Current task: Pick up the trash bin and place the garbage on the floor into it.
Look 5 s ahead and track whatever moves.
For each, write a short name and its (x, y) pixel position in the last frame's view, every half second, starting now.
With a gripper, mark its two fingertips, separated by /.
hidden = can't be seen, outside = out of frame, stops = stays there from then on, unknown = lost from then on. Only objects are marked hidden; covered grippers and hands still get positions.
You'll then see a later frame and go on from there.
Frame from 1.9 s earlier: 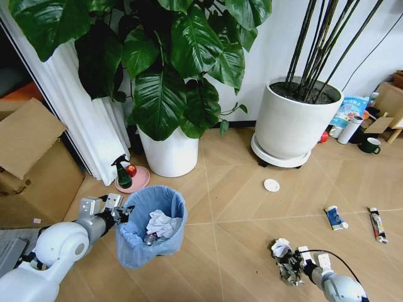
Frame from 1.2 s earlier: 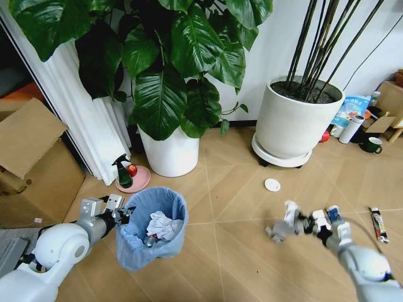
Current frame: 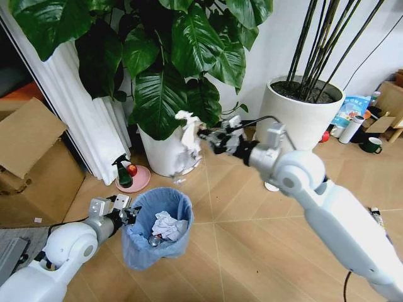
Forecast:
crumpled white and brown paper: (188, 147) (162, 159) (158, 185) (160, 205) (165, 216) (172, 214) (178, 210) (174, 212) (173, 210) (173, 207) (177, 207)
robot's right gripper: (201, 129)/(201, 129) (167, 143)/(166, 143) (159, 167)/(159, 167) (172, 191)/(165, 199) (183, 187)/(167, 202) (197, 182)/(181, 195) (210, 175)/(194, 187) (199, 179)/(182, 192) (180, 189)/(162, 192) (194, 178)/(176, 186) (206, 177)/(188, 189)

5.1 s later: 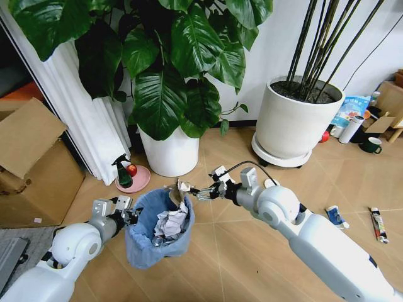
trash bin with blue liner: (159, 226) (159, 228) (160, 228) (161, 228) (160, 228) (159, 227) (157, 227) (159, 230) (161, 232) stops
crumpled white and brown paper: (178, 208) (184, 209) (188, 205) (180, 201) (166, 223) (165, 223) (164, 223) (165, 226) (167, 227) stops
crushed blue paper cup: (337, 218) (337, 218) (337, 218) (337, 218) (337, 218) (337, 218) (337, 218) hidden hidden (262, 220) (245, 224)
long black snack wrapper: (379, 225) (379, 225) (378, 225) (379, 225) (379, 225) (379, 225) (378, 225) (359, 226) (339, 226) hidden (286, 232)
white cup lid: (272, 185) (272, 185) hidden (272, 185) (272, 185) hidden hidden (253, 186) (232, 186) (207, 187) (192, 189)
robot's right gripper: (208, 176)/(191, 189) (218, 180)/(202, 194) (225, 172)/(208, 186) (211, 164)/(193, 179) (199, 161)/(181, 176) (234, 160)/(215, 168) (262, 166)/(241, 172) (265, 171)/(244, 176) (266, 175)/(245, 180) (266, 178)/(245, 183) (264, 181)/(243, 186)

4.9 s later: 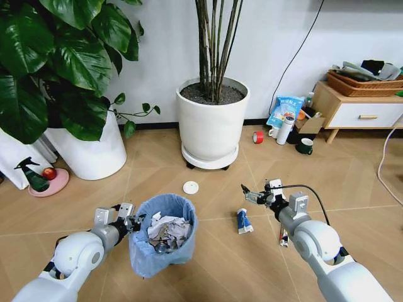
trash bin with blue liner: (163, 234) (162, 234) (162, 233) (154, 229) (145, 225) (141, 223) (140, 222) (141, 221) (142, 221) (144, 218) (145, 214)
crumpled white and brown paper: (169, 230) (169, 230) (169, 229) (161, 225) (153, 220) (148, 219) (147, 218) (148, 218) (148, 217) (151, 214) (152, 211)
crushed blue paper cup: (244, 221) (252, 236) (255, 250) (255, 250) (254, 250) (254, 250) (255, 250) (256, 248) (258, 223) (237, 177) (180, 162)
long black snack wrapper: (284, 228) (294, 244) (300, 259) stops
white cup lid: (191, 187) (195, 198) (195, 208) stops
robot's left gripper: (144, 216)/(144, 216) (144, 216)/(144, 216) (144, 216)/(144, 216) (137, 211)/(137, 211) (127, 207)/(127, 207) (122, 205)/(122, 205) (122, 204)/(122, 204) (123, 204)/(123, 204) (124, 204)/(124, 204) (126, 201)/(126, 201) (127, 197)/(127, 197)
robot's right gripper: (264, 181)/(243, 185) (264, 183)/(243, 188) (262, 185)/(241, 190) (265, 214)/(247, 223) (264, 238)/(247, 245) (263, 241)/(246, 246) (257, 242)/(247, 245) (251, 242)/(250, 242) (254, 221)/(253, 221) (237, 165)/(236, 166) (173, 146)/(171, 147)

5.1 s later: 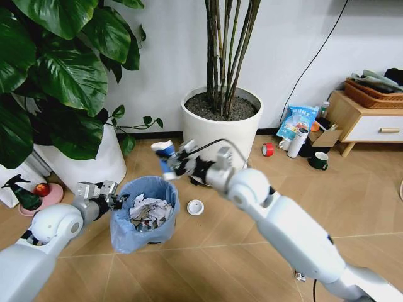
crushed blue paper cup: (167, 160) (145, 184) (144, 210) (140, 213) (136, 215) (134, 217) (135, 217) (137, 218) stops
long black snack wrapper: (300, 258) (300, 258) (300, 258) (300, 258) (300, 258) (300, 258) (300, 258) (300, 258) (302, 254) (304, 230) (264, 203)
robot's right gripper: (160, 152)/(159, 153) (140, 175)/(138, 177) (145, 174)/(132, 187) (177, 156)/(157, 168) (248, 175)/(229, 181) (304, 223)/(283, 221) (323, 255)/(300, 248) (315, 258)/(298, 252) (305, 255)/(299, 253) (302, 244)/(302, 243) (285, 174)/(285, 174)

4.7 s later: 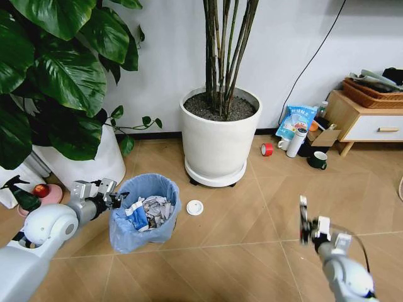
long black snack wrapper: (304, 220) (238, 191) (171, 163) (140, 161) (145, 183) (145, 201) (144, 201) (147, 202) (149, 200) stops
robot's right gripper: (304, 223)/(303, 222) (262, 155)/(262, 156) (178, 145)/(178, 145) (137, 162)/(137, 162) (150, 166)/(142, 173) (188, 151)/(169, 161) (222, 186)/(205, 190) (220, 192)/(204, 195) (213, 201)/(198, 204) (210, 205)/(194, 208) (212, 207)/(195, 208)

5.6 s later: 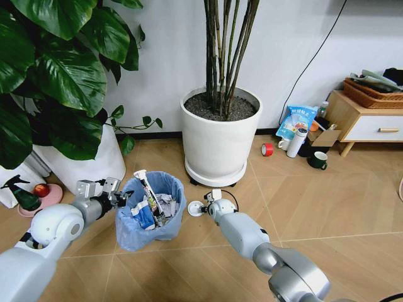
trash bin with blue liner: (150, 210) (151, 211) (152, 211) (153, 212) (154, 212) (155, 213) (155, 212) (157, 211) (158, 213) (160, 216) (162, 219)
crumpled white and brown paper: (162, 206) (163, 207) (164, 207) (165, 208) (166, 208) (167, 208) (166, 207) (167, 205) (169, 208) (171, 210) (173, 213)
crushed blue paper cup: (144, 215) (144, 215) (145, 216) (146, 217) (147, 217) (148, 217) (148, 216) (150, 215) (152, 218) (154, 221) (156, 225)
long black snack wrapper: (150, 198) (151, 199) (152, 200) (152, 201) (154, 201) (155, 202) (154, 200) (155, 199) (156, 201) (158, 204) (160, 207)
white cup lid: (196, 208) (196, 190) (197, 172) (197, 154) (175, 168) (160, 187) (173, 213) (174, 212) (176, 214) (178, 218) (180, 221)
robot's left gripper: (132, 192)/(132, 192) (133, 192)/(133, 192) (136, 193)/(136, 193) (135, 194)/(135, 194) (137, 195)/(137, 195) (138, 194)/(138, 194) (137, 194)/(137, 194) (138, 192)/(138, 192) (139, 196)/(139, 196) (141, 197)/(141, 197) (143, 200)/(143, 200)
robot's right gripper: (210, 208)/(201, 209) (207, 210)/(207, 210) (214, 191)/(214, 191) (204, 149)/(204, 149) (171, 149)/(171, 149) (166, 175)/(163, 177) (181, 163)/(165, 169) (223, 150)/(202, 156) (279, 169)/(256, 170) (286, 179)/(260, 179) (287, 182)/(261, 183)

